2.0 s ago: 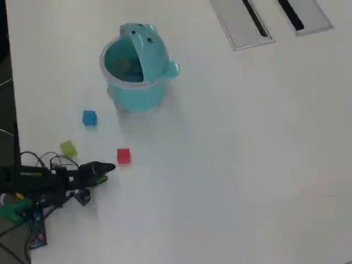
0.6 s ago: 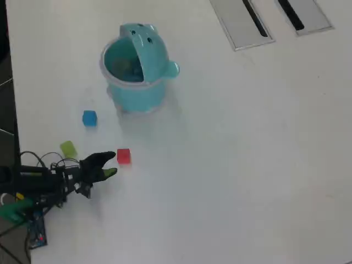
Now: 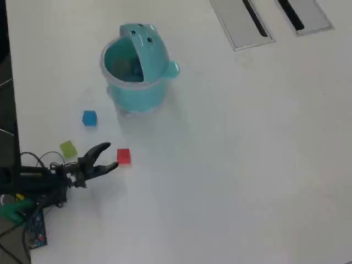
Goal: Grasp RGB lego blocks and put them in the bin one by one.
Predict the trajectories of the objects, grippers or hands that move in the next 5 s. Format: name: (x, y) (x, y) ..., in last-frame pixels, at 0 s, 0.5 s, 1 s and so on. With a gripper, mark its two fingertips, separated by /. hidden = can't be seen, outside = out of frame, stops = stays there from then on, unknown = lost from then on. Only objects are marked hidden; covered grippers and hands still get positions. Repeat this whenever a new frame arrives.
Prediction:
red block: (124, 156) (124, 156) (124, 156) (124, 156) (124, 156) (124, 157) (124, 157) (124, 157) (124, 151) (116, 136) (105, 117)
gripper: (112, 145)/(116, 158) (107, 138)/(113, 151) (103, 143)/(110, 154) (116, 145)/(122, 155) (124, 149)/(129, 159) (125, 148)/(131, 158) (117, 151)/(124, 161) (122, 151)/(128, 160) (126, 146)/(130, 152) (117, 129)/(122, 135) (109, 115)/(115, 122)

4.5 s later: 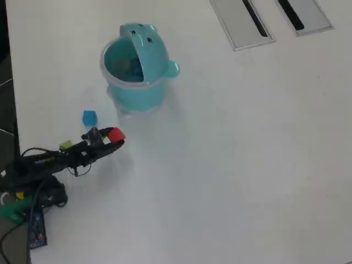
red block: (116, 136) (105, 117) (94, 97) (105, 80) (116, 68) (127, 79) hidden hidden hidden hidden hidden
gripper: (117, 129)/(122, 135) (109, 115)/(115, 122) (92, 86)/(101, 92) (104, 65)/(112, 70) (112, 52)/(120, 56) (113, 56)/(122, 58) (104, 56)/(114, 59) (73, 71)/(86, 73) (57, 102)/(70, 102) (50, 123)/(64, 121) (55, 139)/(68, 136)

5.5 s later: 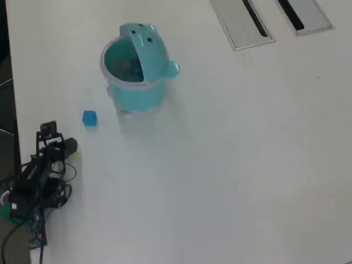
green block: (69, 150) hidden (63, 136) (60, 99) (71, 62) (99, 52) (119, 58) hidden hidden hidden hidden
gripper: (59, 146)/(72, 142) (64, 147)/(73, 145) (58, 132)/(66, 131) (49, 89)/(60, 91) (66, 56)/(76, 59) (92, 40)/(101, 44) (116, 50)/(124, 55) (110, 54)/(120, 58) (81, 65)/(92, 67) (67, 83)/(78, 84) (72, 95)/(83, 96)

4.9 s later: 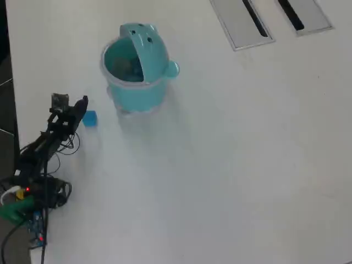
blue block: (90, 118) (90, 118) (90, 118) (90, 118) (90, 117) (85, 106) (70, 78) (75, 45) (100, 36) hidden hidden
gripper: (70, 93)/(82, 94) (76, 105)/(87, 106) (79, 111)/(89, 111) (83, 117)/(94, 118) (87, 115)/(95, 116) (83, 104)/(91, 105) (65, 76)/(75, 78) (66, 39)/(76, 42) (94, 30)/(104, 34) (119, 42)/(127, 46) (116, 50)/(127, 55)

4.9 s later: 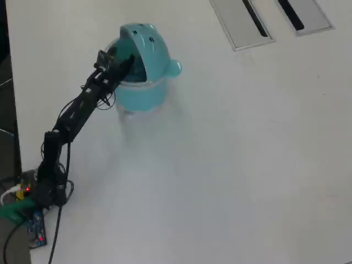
gripper: (118, 47)/(129, 52) (101, 55)/(113, 60) (82, 63)/(95, 71) (85, 80)/(98, 91) (86, 81)/(101, 92) (100, 100)/(112, 112) (102, 118)/(113, 130) (101, 134)/(111, 146) (99, 139)/(109, 150) (110, 148)/(116, 160) (119, 163)/(115, 173)

